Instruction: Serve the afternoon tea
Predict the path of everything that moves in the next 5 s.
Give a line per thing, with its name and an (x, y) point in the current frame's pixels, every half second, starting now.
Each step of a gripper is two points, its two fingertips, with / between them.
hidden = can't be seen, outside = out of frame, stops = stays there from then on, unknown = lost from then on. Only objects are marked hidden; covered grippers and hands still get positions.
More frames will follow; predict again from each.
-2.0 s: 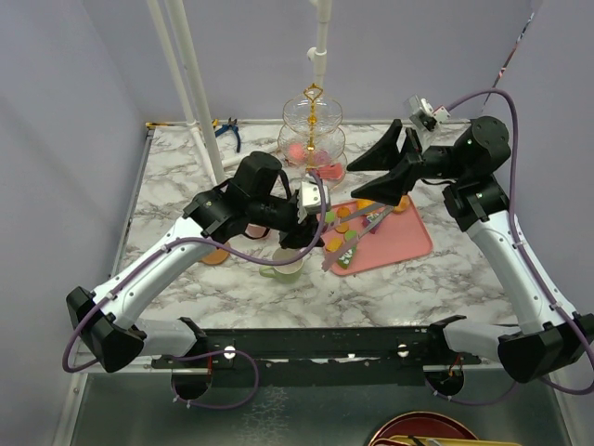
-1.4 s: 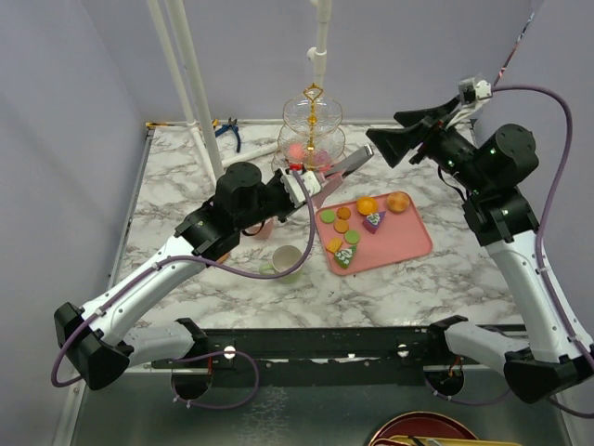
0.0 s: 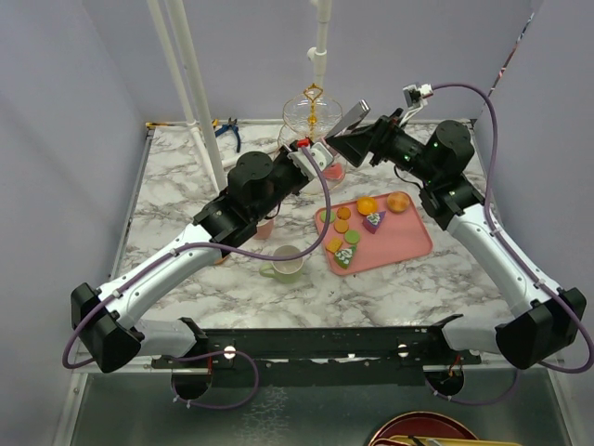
pink-tipped metal tongs: (344, 127) (345, 125) (345, 123) (343, 118) (347, 121) (355, 125) (358, 148) (367, 178) (374, 199) (381, 205) (381, 208)
robot's left gripper: (310, 149)/(316, 156) (311, 149)/(318, 156) (312, 147)/(318, 154) (309, 144)/(315, 151) (309, 144)/(315, 151) (311, 148)/(318, 155) (311, 155)/(335, 190) (293, 165)/(322, 195) (274, 156)/(305, 178) (263, 161)/(294, 182) (263, 161)/(294, 182)
robot's right gripper: (328, 141)/(343, 134) (335, 154)/(354, 144) (318, 149)/(337, 142) (310, 135)/(331, 134) (307, 137)/(329, 136) (310, 142)/(326, 140) (324, 150)/(340, 144) (344, 181)/(364, 175) (360, 201)/(385, 199) (366, 203)/(389, 205) (368, 204)/(391, 209)

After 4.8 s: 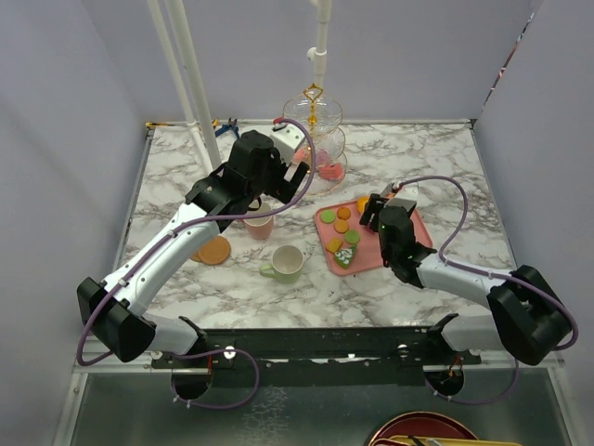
pink-tipped metal tongs: (381, 206) (383, 210) (386, 211) (380, 207) (385, 209) (387, 210) (383, 203) (375, 186) (355, 173) (338, 172) (329, 172)
purple cake slice: (373, 221) hidden (373, 221) (373, 221) hidden hidden hidden (355, 182) (340, 181) (326, 179) (320, 179)
robot's left gripper: (263, 161)/(294, 182) (263, 161)/(294, 182) (265, 161)/(296, 182) (265, 161)/(296, 182) (264, 160)/(296, 182) (264, 160)/(296, 182) (264, 160)/(295, 181) (259, 150)/(291, 170) (248, 144)/(281, 161) (254, 156)/(284, 176) (255, 161)/(284, 181)
robot's right gripper: (368, 203)/(390, 207) (371, 209)/(394, 214) (379, 206)/(402, 212) (368, 202)/(391, 208) (379, 207)/(400, 213) (381, 206)/(403, 211) (382, 206)/(398, 209) (379, 184)/(393, 186) (337, 168)/(349, 166) (323, 172)/(335, 170) (318, 169)/(330, 167)

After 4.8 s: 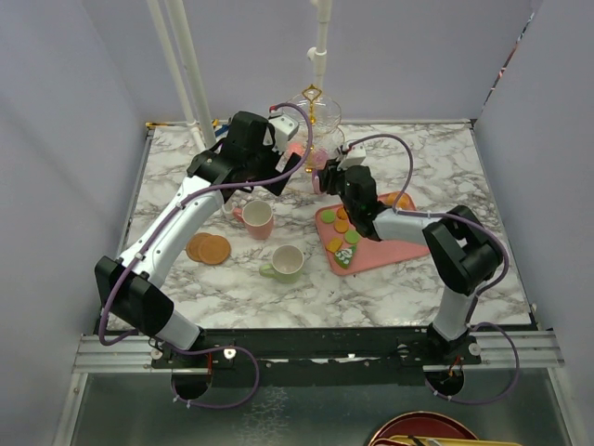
pink-tipped metal tongs: (329, 171) (330, 172) (332, 174) (347, 176) (361, 178) (358, 215) (358, 218) (357, 220) (353, 220) (349, 220) (345, 220)
purple cake slice: (318, 178) (323, 180) (328, 181) (341, 180) (352, 180) (355, 179) (355, 179) (355, 179) hidden hidden hidden
tiered glass stand with gold handle: (311, 141) (314, 143) (316, 145) (329, 144) (340, 143) stops
pink swirl roll cake: (295, 151) (296, 153) (297, 155) (307, 159) (318, 160) stops
robot's left gripper: (255, 161)/(284, 180) (255, 162)/(284, 182) (258, 163)/(287, 184) (259, 162)/(287, 183) (259, 161)/(288, 182) (259, 162)/(287, 182) (259, 161)/(287, 182) (259, 163)/(287, 184) (263, 173)/(288, 197) (288, 190)/(294, 227) (315, 204)/(307, 242)
robot's right gripper: (320, 171)/(332, 169) (317, 170)/(328, 169) (326, 174)/(338, 171) (342, 174)/(363, 168) (347, 173)/(372, 168) (355, 175)/(368, 173) (346, 199)/(361, 198) (345, 212)/(353, 211) (353, 207)/(353, 206) (341, 220)/(342, 220) (328, 230)/(328, 229)

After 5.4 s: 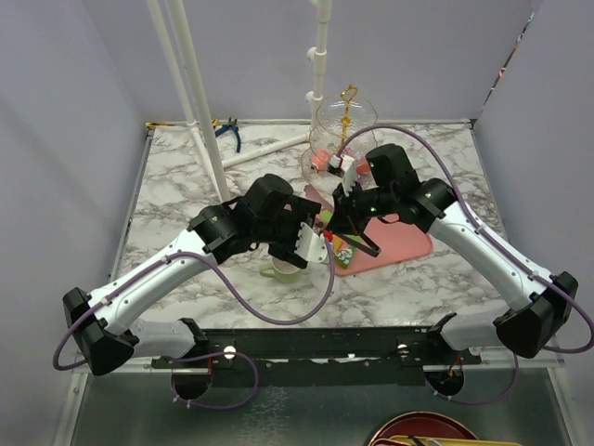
pink-tipped metal tongs: (343, 221) (342, 225) (342, 228) (341, 224) (337, 203) (333, 185) (327, 185) (329, 185) stops
robot's left gripper: (310, 210)/(301, 244) (305, 222)/(300, 239) (300, 235)/(300, 236) (305, 251)/(305, 251) (311, 224)/(311, 225) (316, 227)/(316, 228) (313, 228)/(313, 229) (315, 228)/(315, 229) stops
robot's right gripper: (326, 231)/(326, 231) (322, 233)/(322, 232) (318, 237)/(319, 236) (319, 212)/(335, 182) (366, 217)/(391, 184) (330, 235)/(343, 205) (323, 221)/(323, 190) (319, 217)/(315, 183) (316, 213)/(312, 187) (317, 214)/(313, 192) (316, 209)/(315, 196)

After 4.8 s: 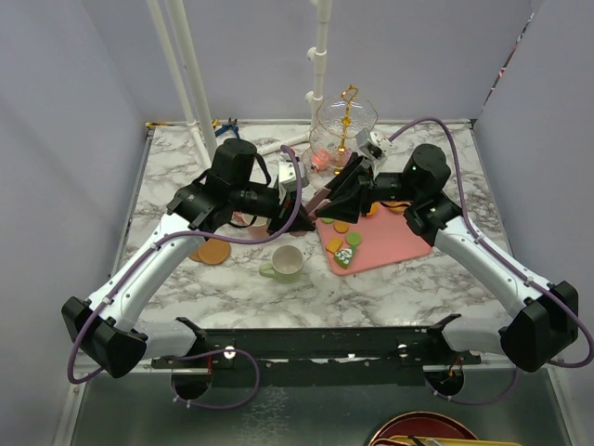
pink-tipped metal tongs: (332, 187) (334, 187) (349, 198) (361, 215) (358, 231) (355, 244) (355, 244) (355, 245) (353, 249) (359, 250) (372, 219)
green cake slice: (345, 256) (345, 256) (345, 256) (345, 256) hidden hidden hidden hidden hidden hidden (364, 210)
robot's left gripper: (316, 226)/(316, 227) (313, 202)/(317, 235) (290, 172)/(308, 207) (282, 164)/(304, 196) stops
robot's right gripper: (316, 210)/(315, 196) (319, 202)/(320, 189) (332, 210)/(341, 198) (346, 221)/(358, 212) (343, 235)/(359, 228) (338, 249)/(355, 244) (337, 245)/(357, 241) (343, 240)/(365, 237) (341, 244)/(364, 242) (346, 248)/(362, 247) (359, 225)/(375, 225)

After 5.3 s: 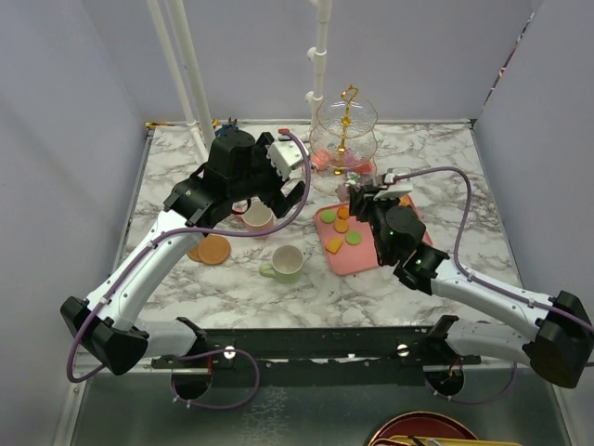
pink-tipped metal tongs: (364, 189) (355, 181) (346, 173) (346, 174) (350, 174) (357, 174) (368, 176) (376, 181) (381, 187) (381, 193) (381, 194)
purple cake slice: (355, 179) hidden hidden hidden hidden hidden hidden hidden (367, 170) stops
green cake slice: (352, 185) (345, 181) (338, 177) hidden hidden hidden (353, 181) stops
pink swirl roll cake: (320, 160) (320, 159) (320, 159) (320, 160) (319, 162) (321, 167) (326, 173) stops
pink cake slice: (362, 167) hidden hidden hidden hidden (362, 155) stops
robot's left gripper: (282, 165)/(303, 197) (280, 164)/(302, 196) (279, 164)/(301, 196) (278, 165)/(300, 197) (278, 165)/(300, 197) (278, 165)/(300, 197) (278, 165)/(300, 197) (277, 165)/(299, 197) (277, 165)/(299, 197) (259, 166)/(286, 194) (251, 164)/(279, 192)
robot's right gripper: (352, 186)/(367, 185) (335, 188)/(348, 186) (338, 171)/(350, 170) (337, 175)/(349, 175) (344, 174)/(355, 175) (354, 174)/(368, 175) (352, 171)/(373, 170) (362, 178)/(383, 177) (368, 188)/(389, 188) (366, 196)/(382, 196) (377, 193)/(380, 193)

